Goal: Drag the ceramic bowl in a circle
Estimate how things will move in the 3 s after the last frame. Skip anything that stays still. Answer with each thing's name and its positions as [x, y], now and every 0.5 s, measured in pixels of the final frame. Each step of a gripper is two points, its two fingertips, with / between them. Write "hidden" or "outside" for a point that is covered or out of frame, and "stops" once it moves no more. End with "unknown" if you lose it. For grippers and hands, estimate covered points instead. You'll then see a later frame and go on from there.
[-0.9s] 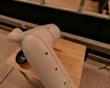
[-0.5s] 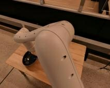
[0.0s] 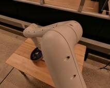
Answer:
black ceramic bowl: [38, 54] hidden hidden hidden [29, 53] stops
robot's right gripper: [46, 52]/[47, 52] [43, 51]/[43, 51] [37, 52]/[38, 51] [36, 51]/[37, 51] [35, 52]/[42, 50] [34, 52]/[44, 50] [33, 52]/[44, 50]

